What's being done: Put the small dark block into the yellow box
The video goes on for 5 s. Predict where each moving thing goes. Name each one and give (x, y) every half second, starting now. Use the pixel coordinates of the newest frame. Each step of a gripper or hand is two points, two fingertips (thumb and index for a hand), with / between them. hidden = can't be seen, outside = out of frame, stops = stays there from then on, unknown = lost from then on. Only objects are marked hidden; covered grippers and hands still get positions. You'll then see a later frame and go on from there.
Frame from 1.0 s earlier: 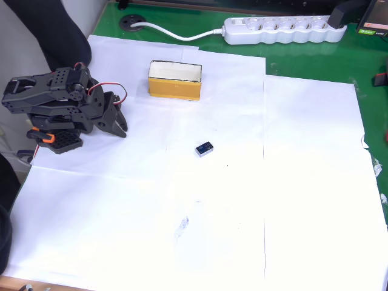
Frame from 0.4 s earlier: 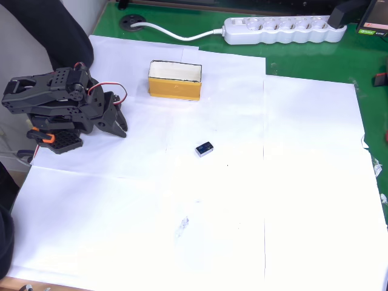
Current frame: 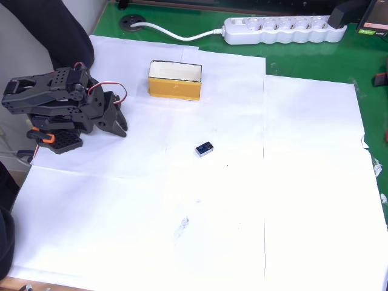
small dark block: (204, 149) (204, 149) (204, 149) (204, 149) (204, 149) (204, 149) (204, 149) (204, 150) (205, 146) (207, 131) (198, 84)
black robot gripper: (125, 136)/(127, 130) (126, 120)/(127, 115) (149, 122)/(149, 118) (175, 136)/(175, 130) (200, 147)/(200, 138) (205, 154)/(206, 141) (206, 157)/(207, 143) (207, 158)/(207, 146) (208, 152)/(208, 143) (208, 136)/(208, 129) (200, 89)/(199, 82)
human hand: outside outside outside (68, 25)/(73, 40) (48, 22)/(48, 33) outside outside outside outside outside outside

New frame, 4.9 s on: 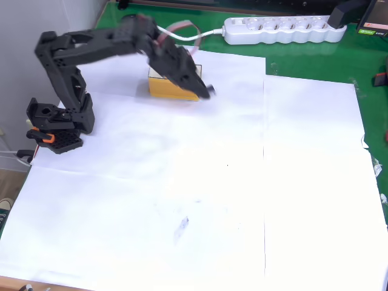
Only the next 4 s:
small dark block: (206, 92) (166, 50) (172, 55) (169, 60) hidden hidden hidden hidden hidden
black robot gripper: (209, 98)/(207, 90) (167, 55)/(166, 47) (174, 59)/(173, 50) (171, 68)/(172, 53) (163, 83)/(165, 68) (156, 97)/(158, 83) (146, 112)/(148, 100) (133, 127)/(135, 119) (125, 136)/(127, 130)

